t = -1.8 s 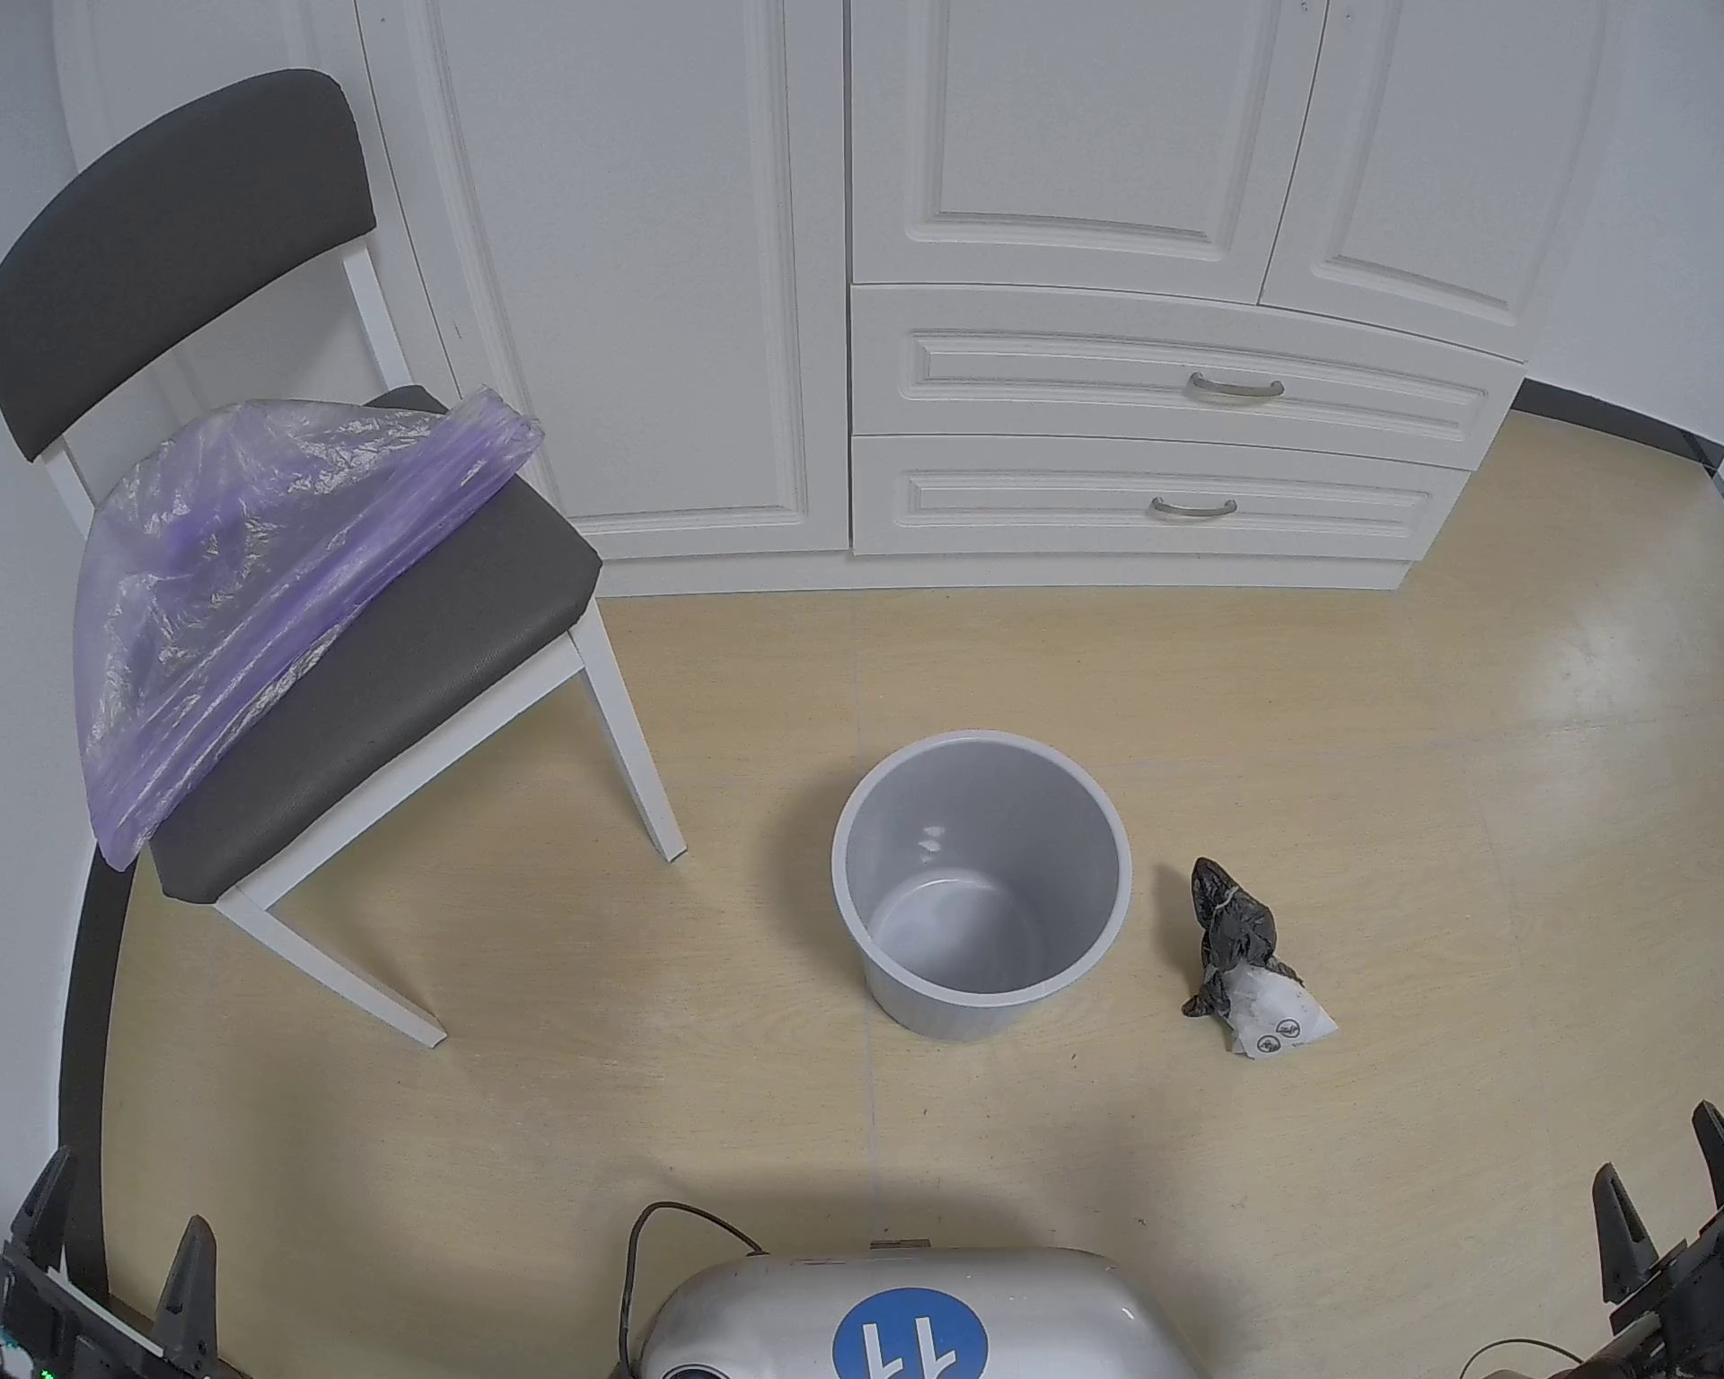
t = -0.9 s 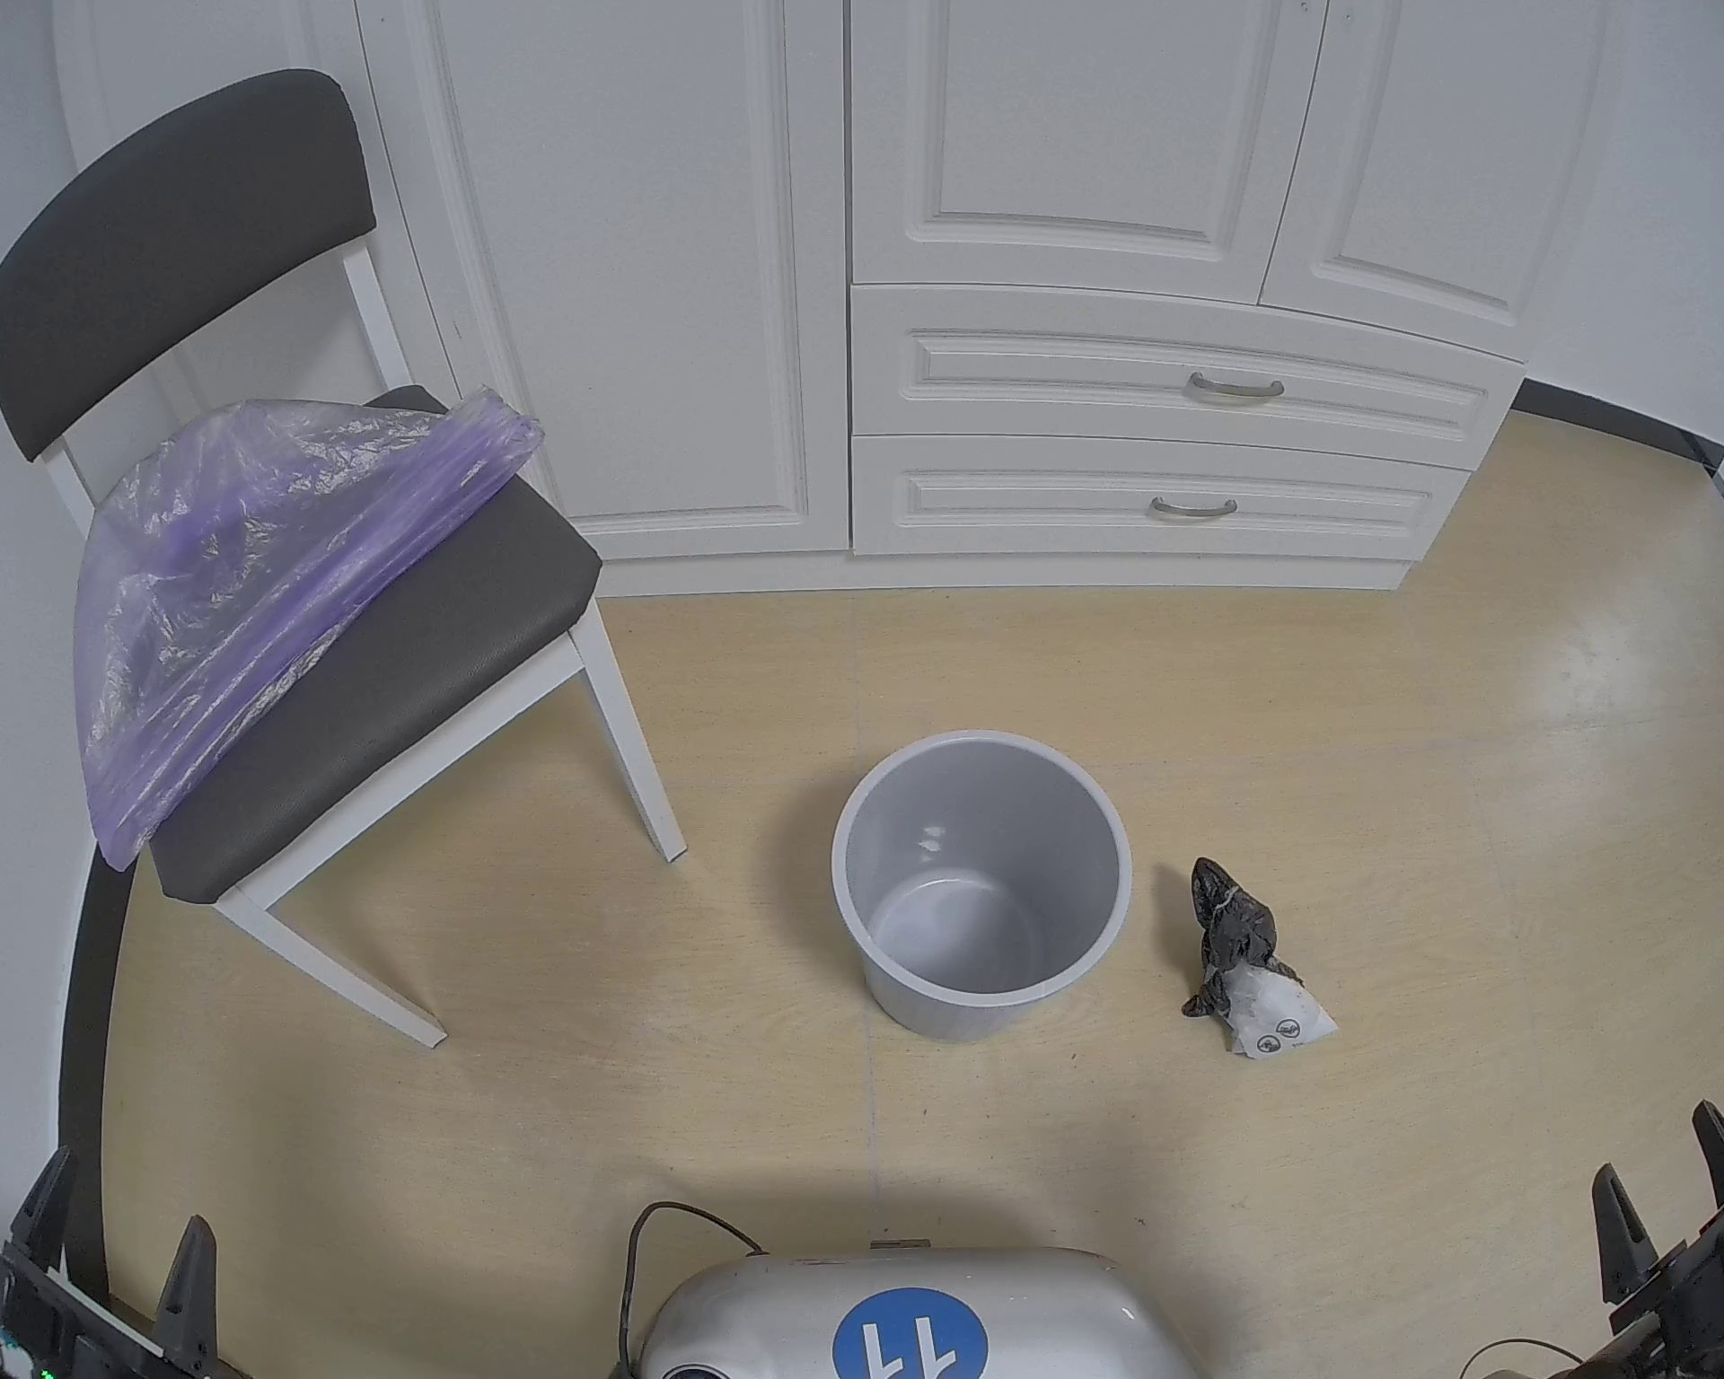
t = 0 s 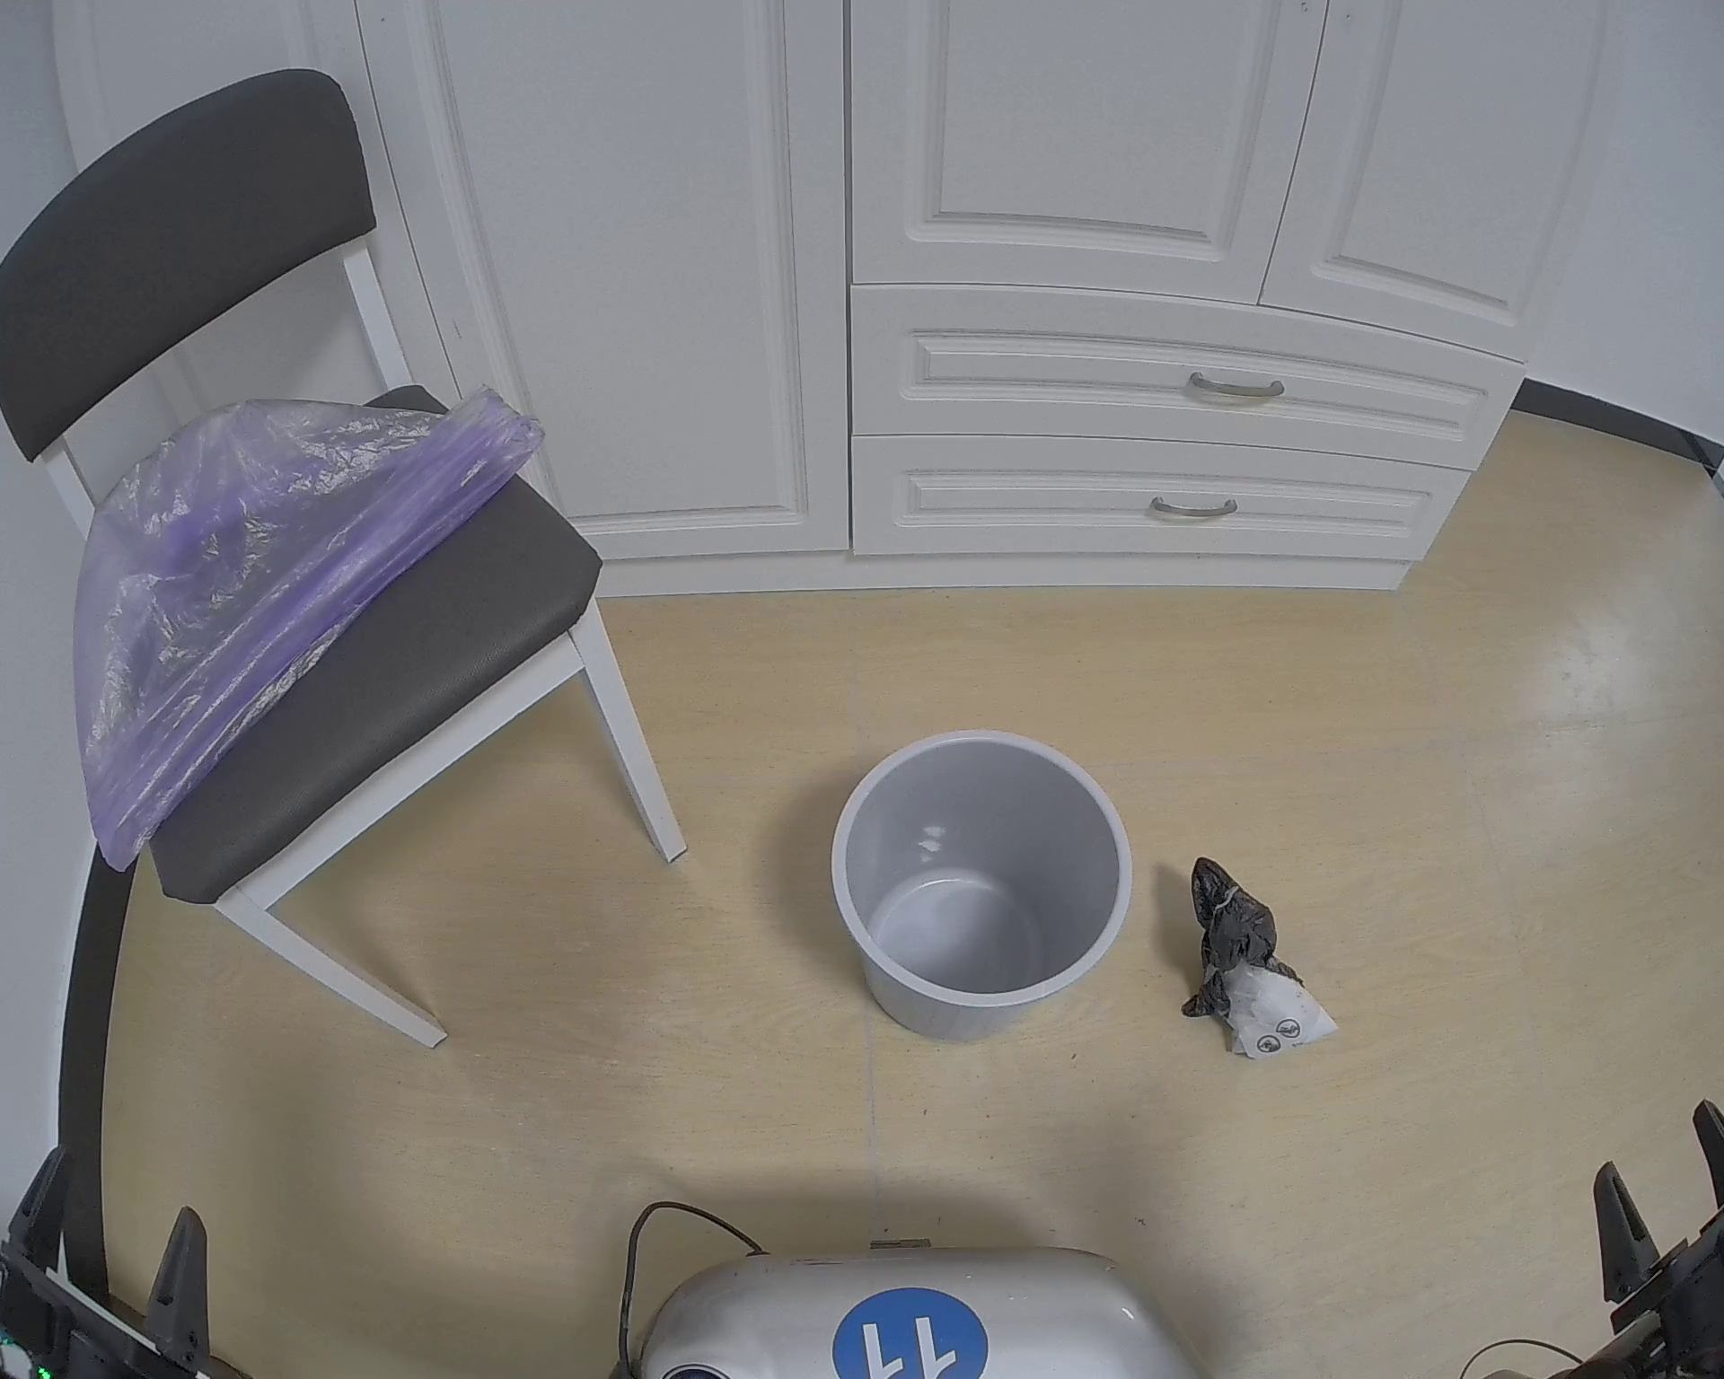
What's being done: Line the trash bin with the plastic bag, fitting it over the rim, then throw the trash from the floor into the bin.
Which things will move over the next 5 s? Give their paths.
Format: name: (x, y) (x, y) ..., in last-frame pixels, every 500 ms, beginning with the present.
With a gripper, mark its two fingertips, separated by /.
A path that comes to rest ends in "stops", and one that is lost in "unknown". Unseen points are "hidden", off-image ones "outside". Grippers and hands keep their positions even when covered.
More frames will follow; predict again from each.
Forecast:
robot's left gripper: (72, 1160)/(194, 1218) (74, 1158)/(199, 1221) outside/(87, 1144) outside/(45, 1033) outside/(105, 911) outside/(98, 753) outside/(76, 720) (7, 816)/(117, 865) (27, 799)/(131, 842) (26, 791)/(126, 825) (17, 841)/(112, 855)
robot's right gripper: (1607, 1170)/(1699, 1112) (1605, 1173)/(1698, 1111) (1683, 1102)/outside (1671, 1028)/outside (1653, 900)/outside (1635, 720)/(1706, 727) (1620, 725)/(1694, 738) (1595, 747)/(1674, 758) stops

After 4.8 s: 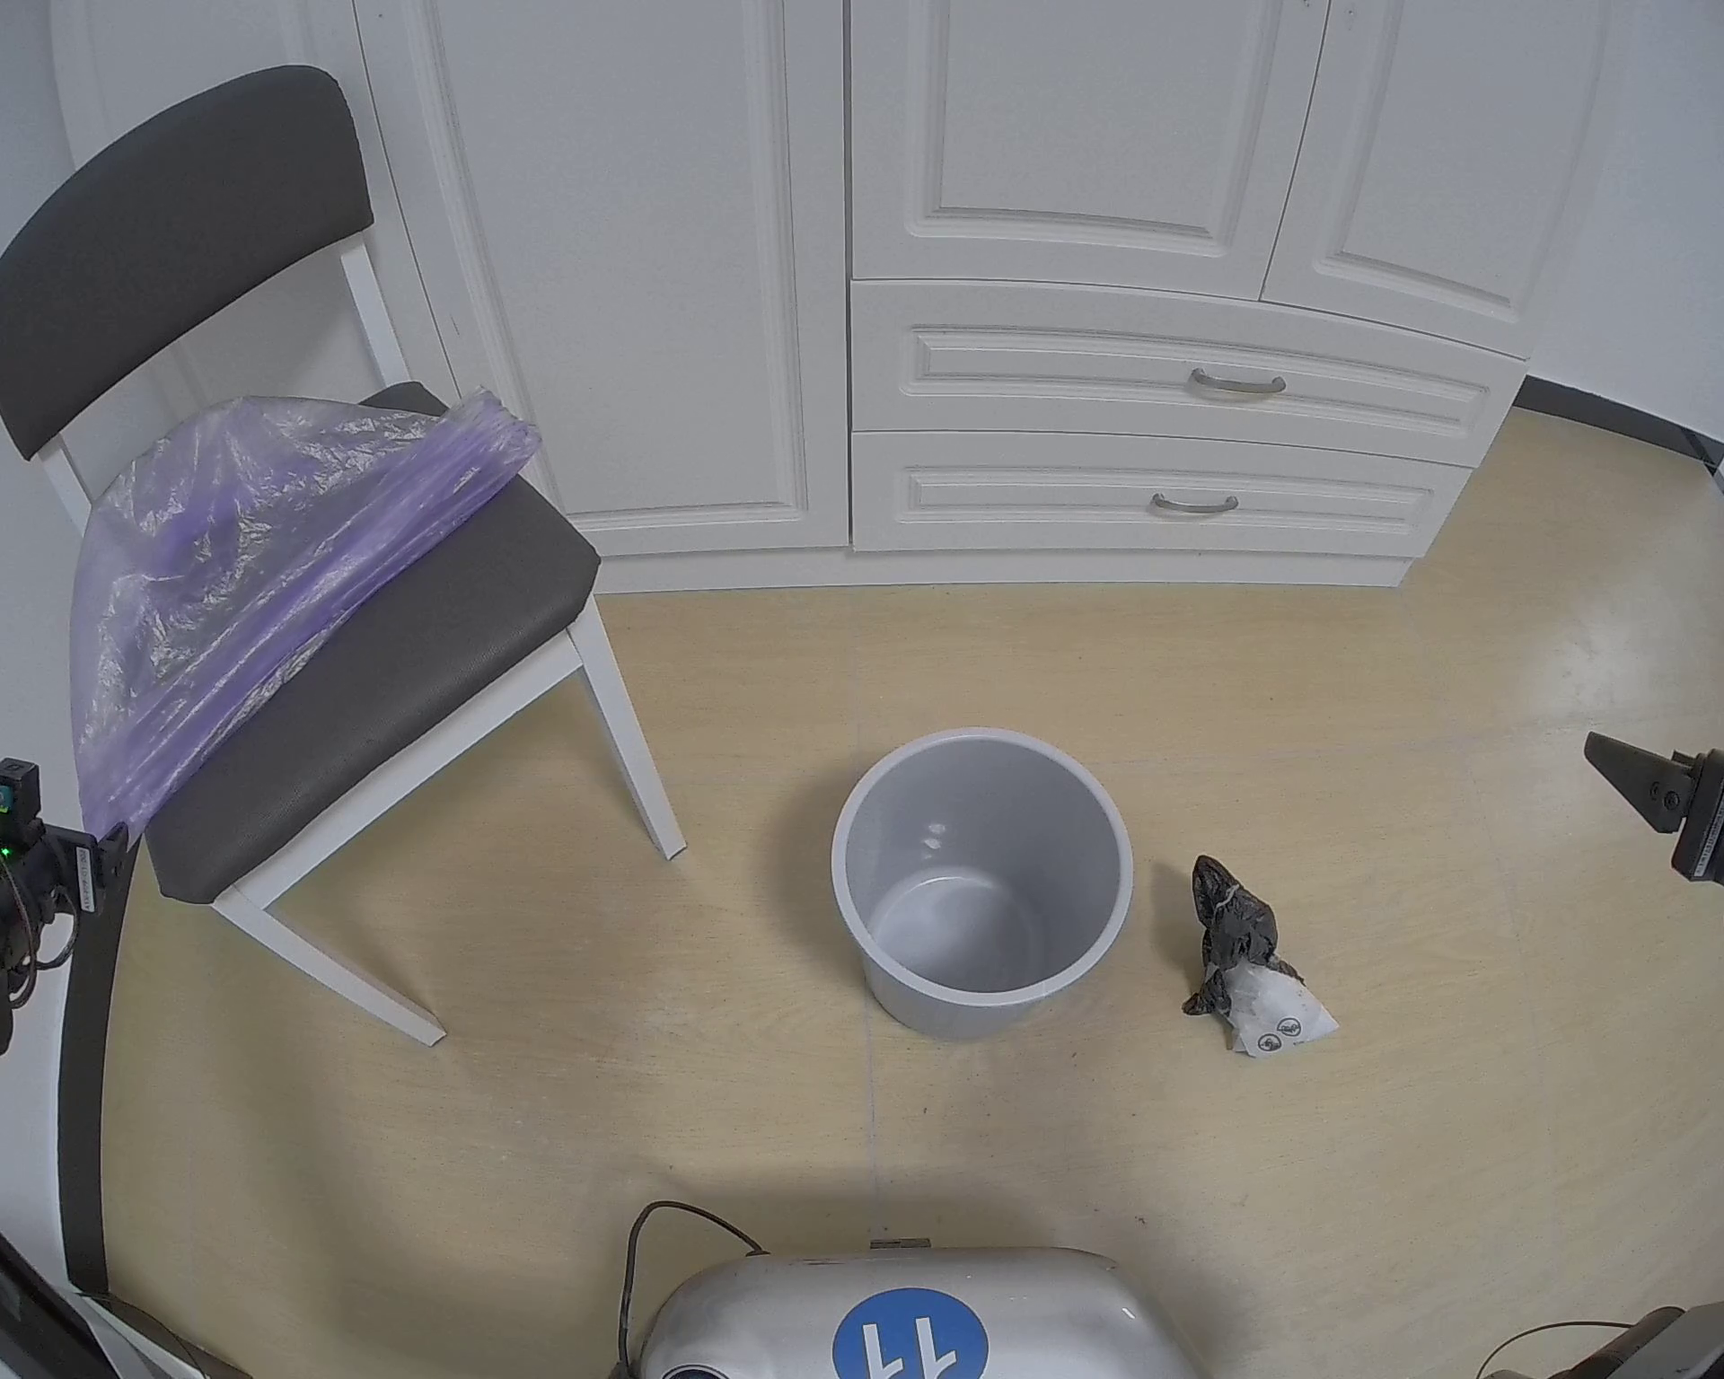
purple plastic bag: (256, 560) (258, 550) (261, 541) (261, 544) (276, 523) (321, 496) (371, 515) (450, 544) (531, 552) (663, 636) (735, 737)
robot's left gripper: (24, 815)/(121, 836) (13, 832)/(103, 823) (18, 804)/(98, 771) (83, 785)/(89, 782) (85, 741)/(89, 740) (183, 671)/(189, 670) (321, 612)/(327, 612) (456, 536)/(463, 536) (634, 529)/(645, 530) (728, 537)/(740, 540) (732, 646)/(745, 650)
robot's right gripper: (1594, 744)/(1674, 762) (1597, 742)/(1677, 760) (1599, 742)/(1678, 758) (1603, 740)/(1680, 754) (1608, 742)/(1685, 754) (1614, 743)/(1689, 749) (1621, 744)/(1691, 741) (1619, 746)/(1688, 734) (1614, 750)/(1682, 734) (1601, 767)/(1669, 745) (1585, 792)/(1657, 761)

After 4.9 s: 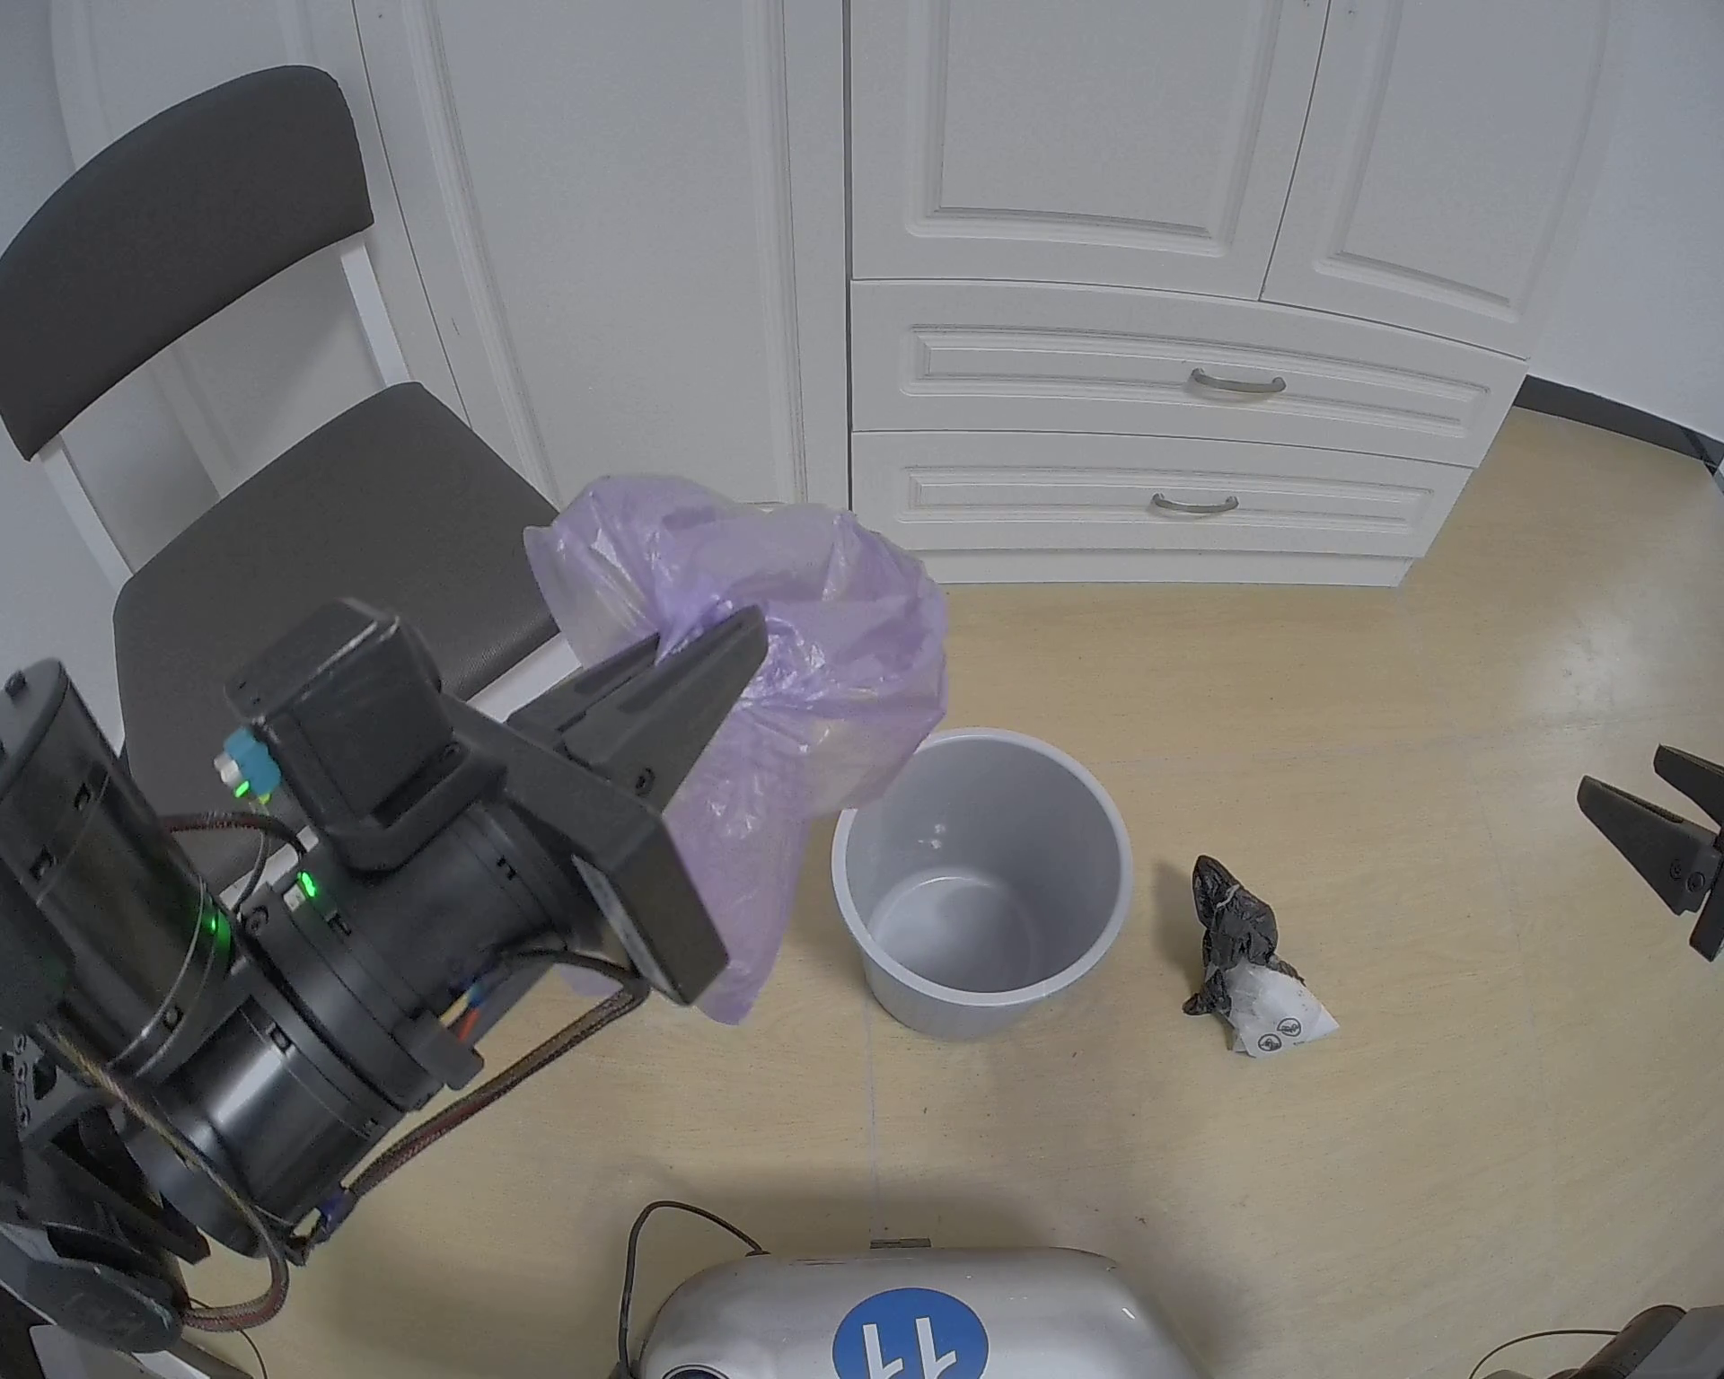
purple plastic bag: (727, 711) (755, 824) (747, 866) (734, 851) (701, 797) (658, 705) (636, 749) (698, 867) (799, 973) (834, 981) (805, 916)
robot's left gripper: (746, 635)/(760, 639) (771, 700)/(784, 705) (752, 666)/(767, 671) (734, 649)/(749, 654) (684, 585)/(699, 589) (610, 407)/(623, 404) (638, 526)/(650, 526) (770, 861)/(780, 870) (769, 835)/(777, 850) (795, 816)/(802, 831) (834, 580)/(846, 588)
robot's right gripper: (1588, 789)/(1659, 758) (1572, 818)/(1652, 772) (1554, 777)/(1628, 722) (1471, 703)/(1562, 703) (1311, 820)/(1433, 787) (1232, 905)/(1366, 857) (1225, 901)/(1360, 857) (1251, 906)/(1383, 852) (1233, 909)/(1344, 875) (1123, 1013)/(1240, 977) (1088, 1191)/(1186, 1108)

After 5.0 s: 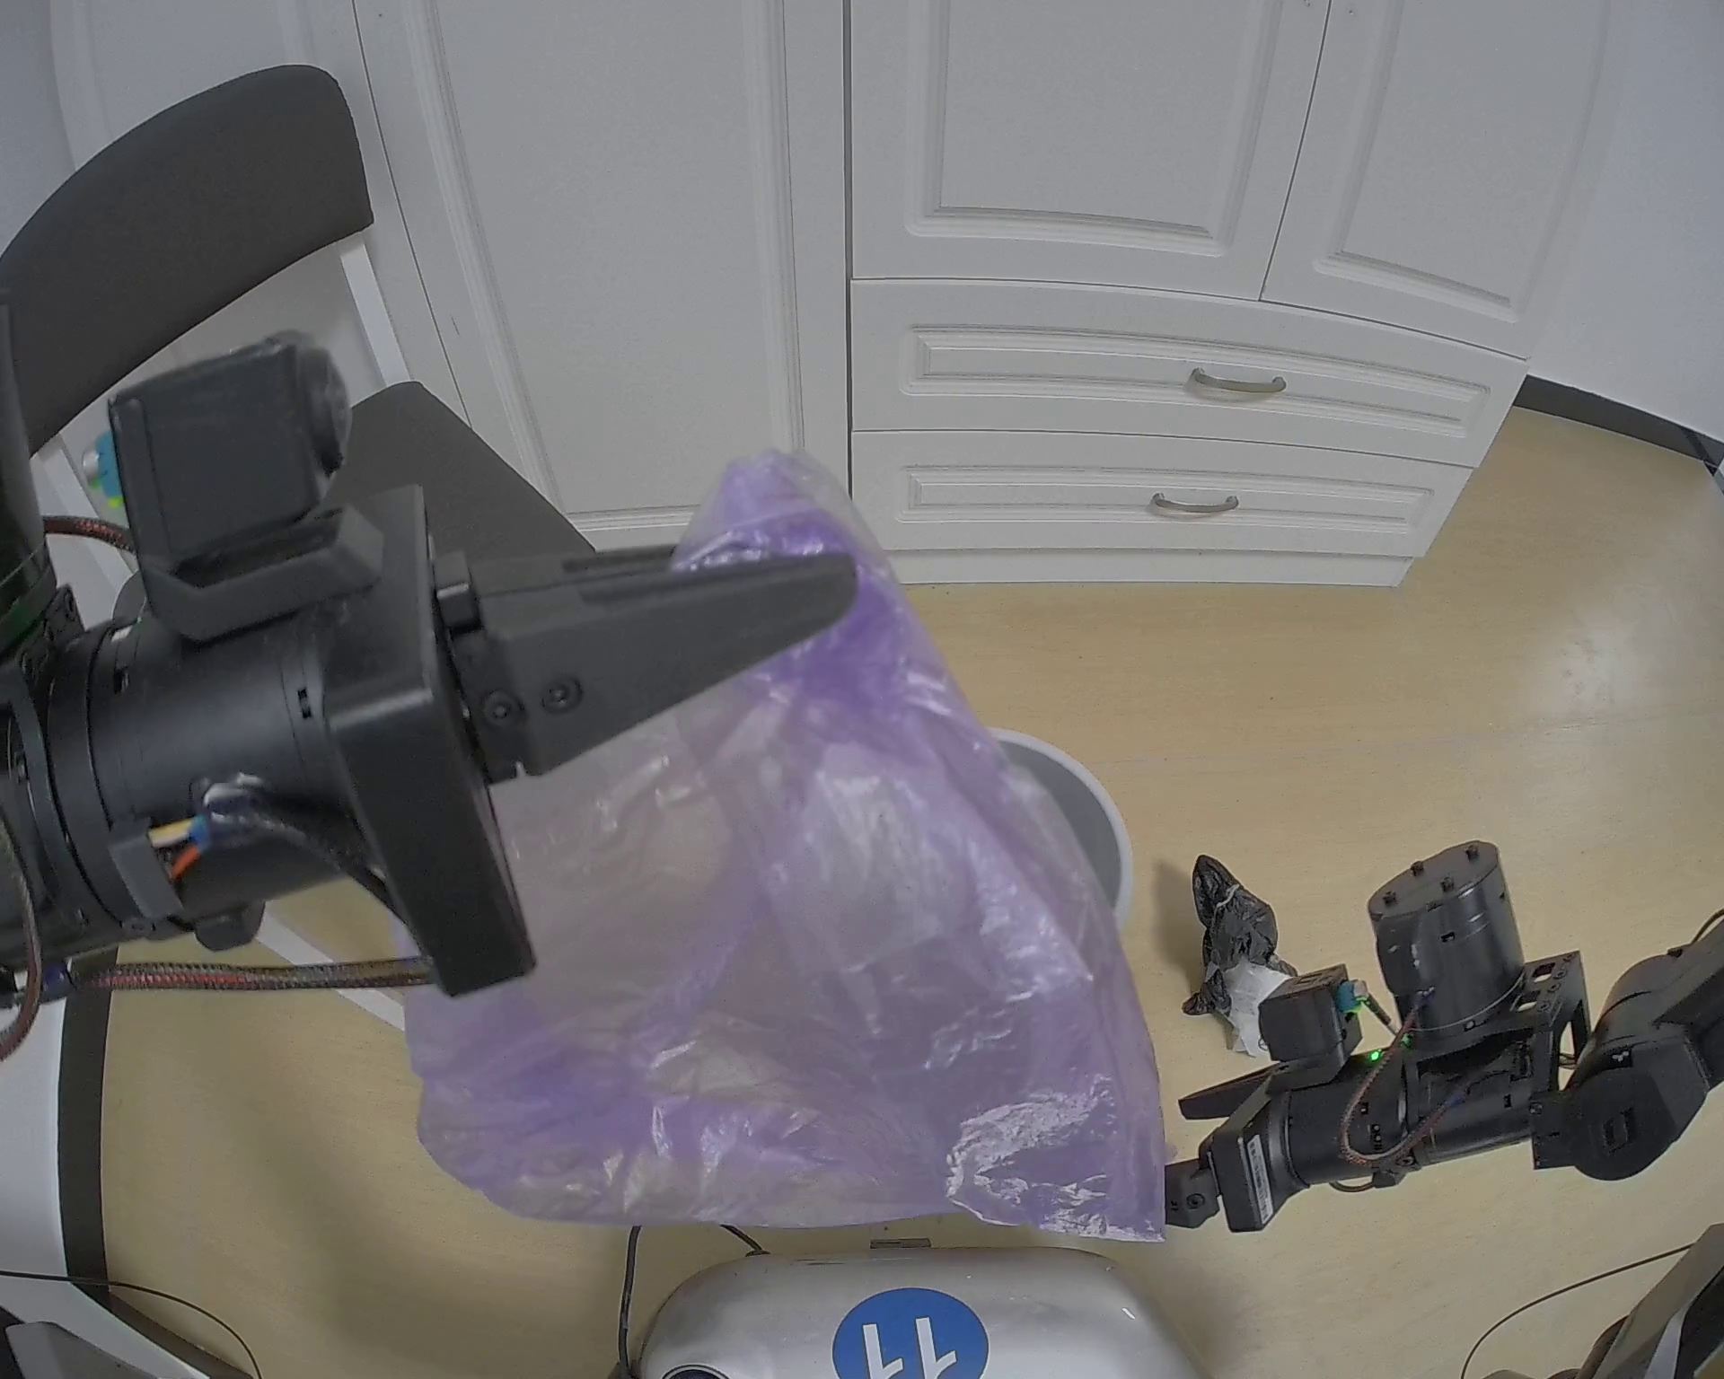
purple plastic bag: (805, 916) (786, 910) (751, 894) (833, 898) (915, 902) (994, 902) (1037, 883) (1075, 870) (1088, 869) (1098, 854) (1090, 854)
robot's left gripper: (834, 580)/(846, 588) (816, 764)/(827, 781) (759, 756)/(769, 774) (698, 875)/(707, 885) (705, 934)/(714, 938) (712, 920)/(721, 922) (735, 877)/(745, 879) (717, 915)/(726, 917) (726, 980)/(734, 981) (778, 976)/(790, 974) (723, 1012)/(851, 978)
robot's right gripper: (1088, 1191)/(1186, 1108) (1007, 1118)/(1116, 1076) (1044, 1074)/(1075, 1067) (1167, 918)/(1172, 918) (1254, 776)/(1258, 777) (1300, 783)/(1305, 784) (1354, 776)/(1360, 776) (1373, 743)/(1379, 743) (1341, 710)/(1348, 711) (1294, 702)/(1301, 704) (1245, 697)/(1252, 700)

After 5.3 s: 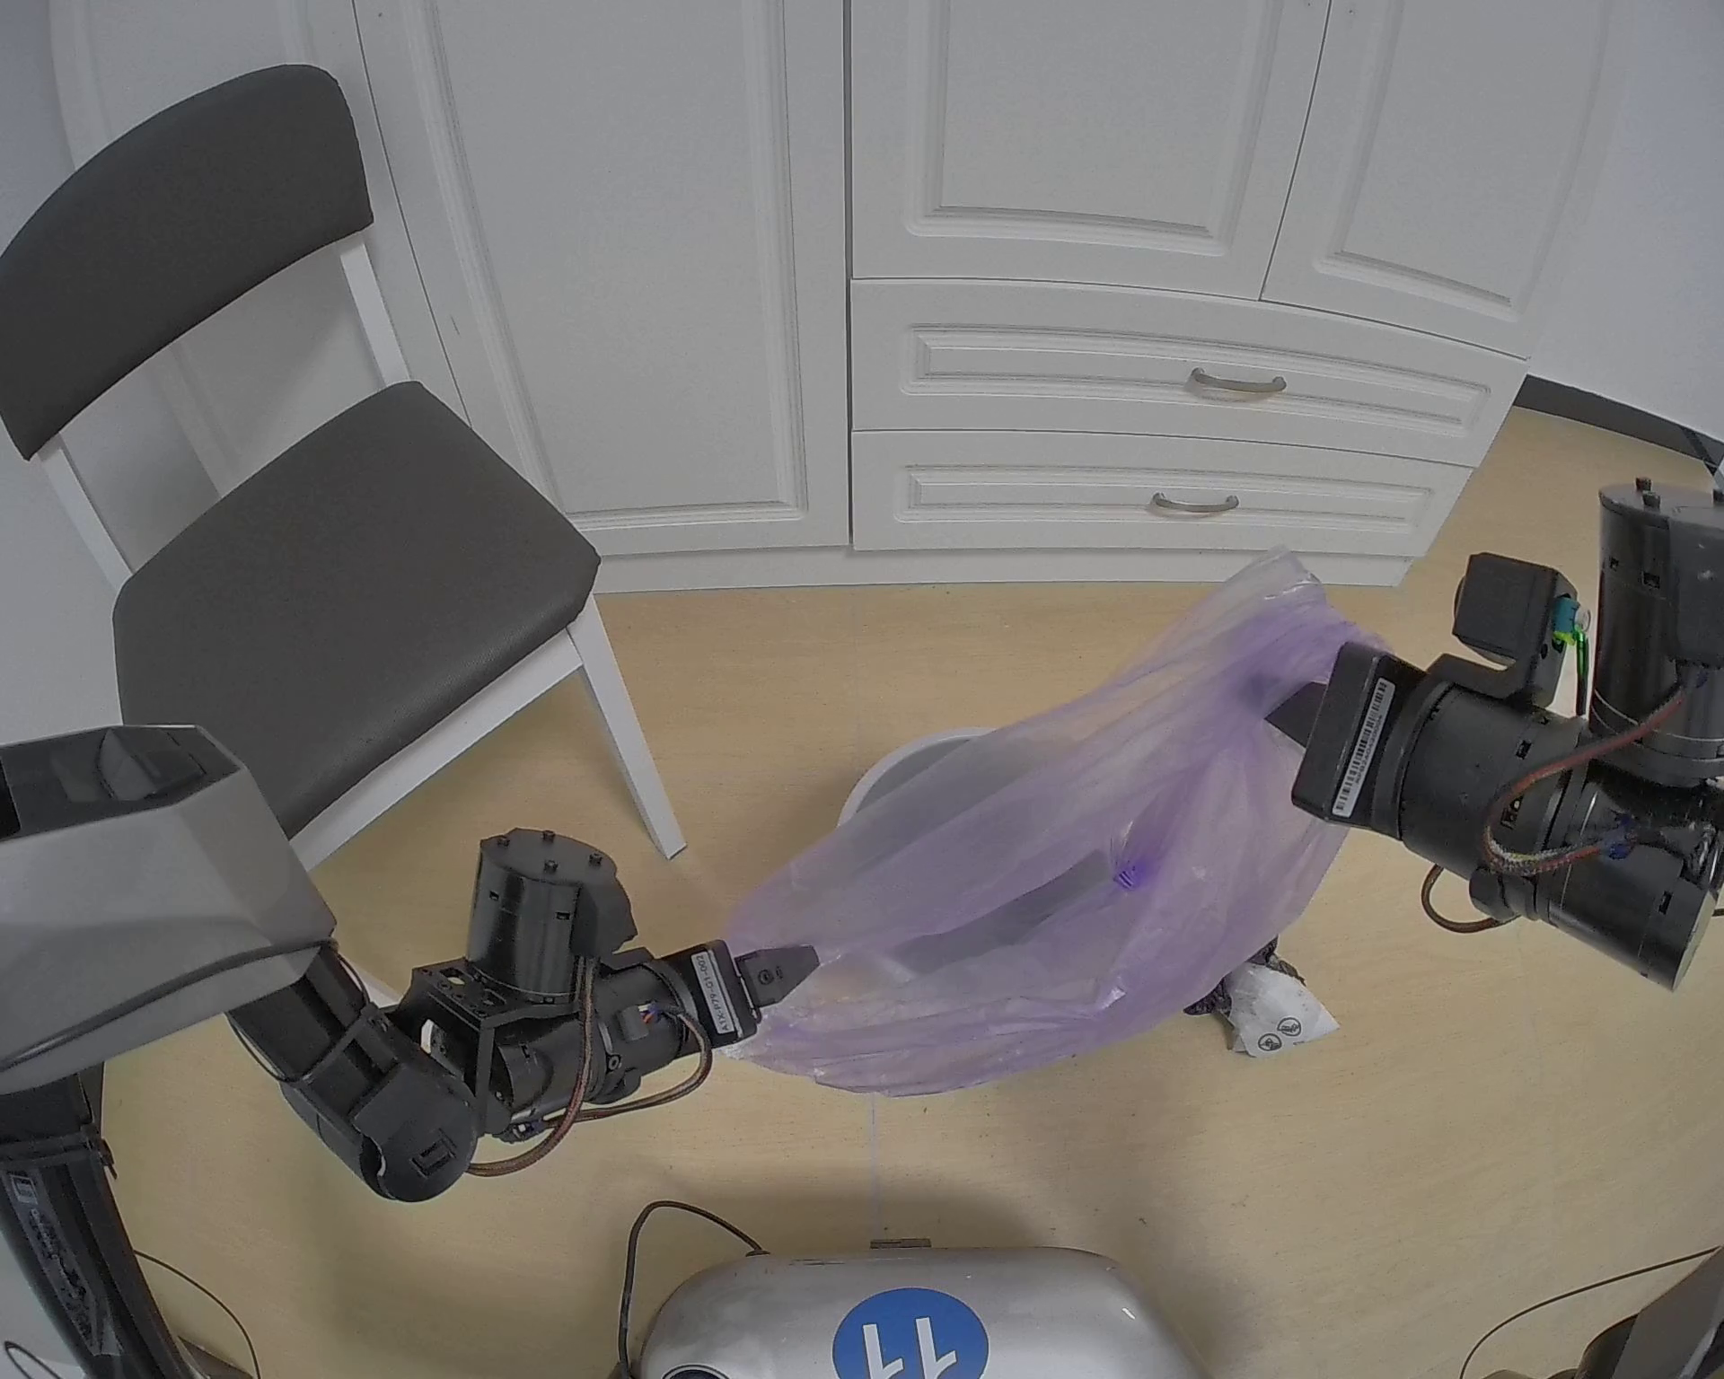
purple plastic bag: (1086, 854) (1094, 835) (1121, 824) (1134, 797) (1142, 786) (1134, 786) (1117, 814) (1101, 842) (1086, 873) (1074, 907) (1051, 916)
robot's left gripper: (691, 1002)/(811, 965) (706, 995)/(819, 960) (748, 1045)/(856, 1025) (787, 1051)/(896, 1044) (814, 1056)/(926, 1053) (827, 1049)/(941, 1049) (852, 1063)/(862, 1063) (815, 1017)/(821, 1017) (779, 955)/(786, 955) (765, 927)/(772, 928) (714, 897)/(722, 900)
robot's right gripper: (1249, 688)/(1256, 691) (1270, 653)/(1277, 656) (1281, 625)/(1288, 629) (1267, 589)/(1273, 595) (1256, 583)/(1263, 589) (1247, 572)/(1254, 579) (1263, 566)/(1269, 572) (1272, 661)/(1278, 665) (1316, 783)/(1323, 782) (1347, 849)/(1354, 846) (1348, 865)/(1355, 861)

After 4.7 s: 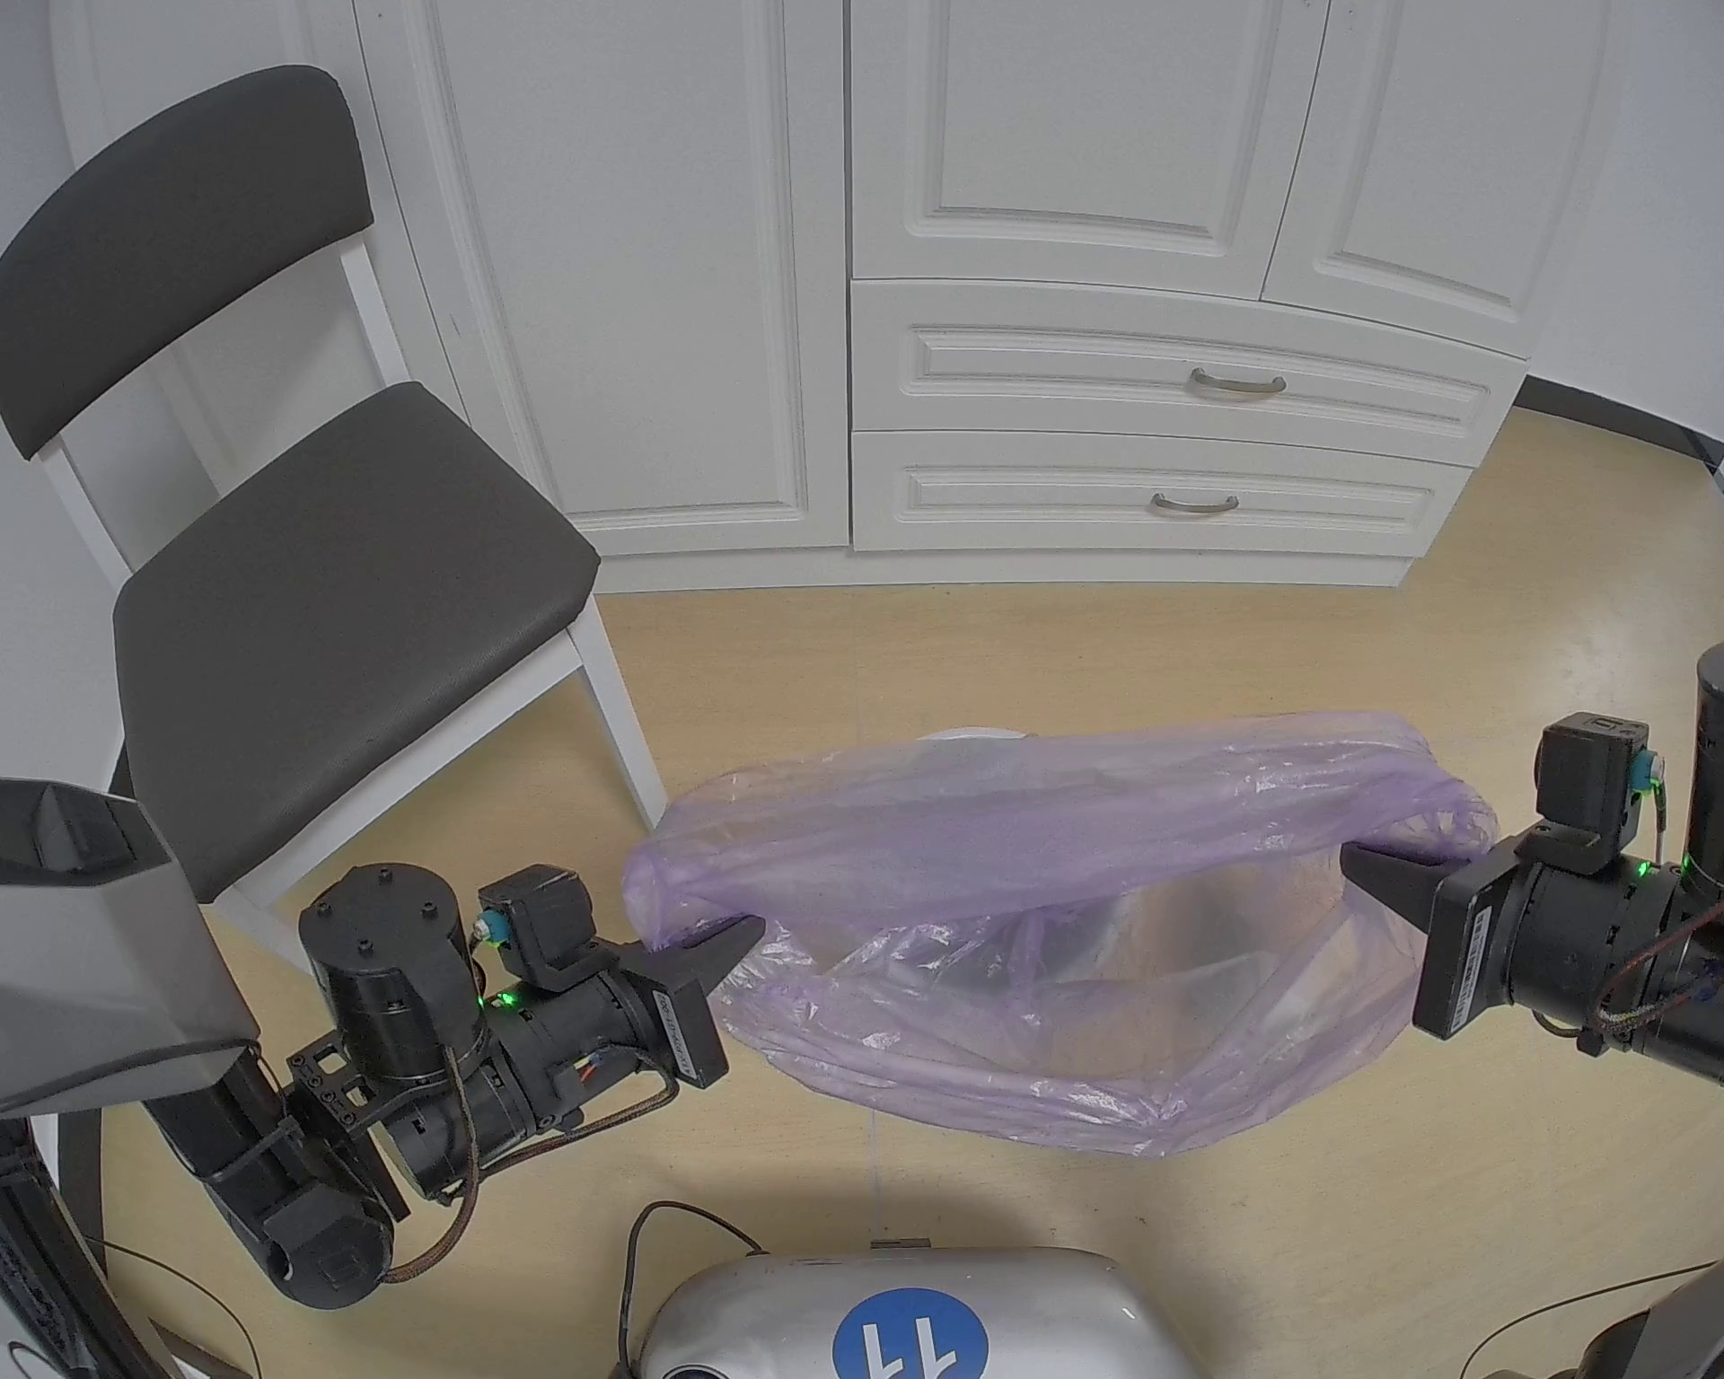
purple plastic bag: (1069, 921) (1040, 909) (1012, 901) (979, 925) (948, 966) (921, 987) (905, 996) (906, 977) (906, 952) (915, 911) (946, 824)
robot's left gripper: (752, 925)/(759, 927) (678, 871)/(687, 874) (623, 834)/(633, 837) (589, 829)/(598, 833) (520, 975)/(528, 980) (454, 962)/(461, 968) (464, 976)/(472, 982) (473, 979)/(480, 985) (480, 952)/(487, 958) (446, 934)/(454, 939) (529, 838)/(536, 843)
robot's right gripper: (1350, 856)/(1357, 853) (1346, 869)/(1353, 866) (1340, 877)/(1348, 874) (1348, 913)/(1356, 908) (1357, 911)/(1364, 907) (1369, 960)/(1376, 955) (1375, 959)/(1382, 954) (1377, 953)/(1384, 948) (1398, 931)/(1405, 925) (1421, 918)/(1427, 913) (1390, 800)/(1397, 794)

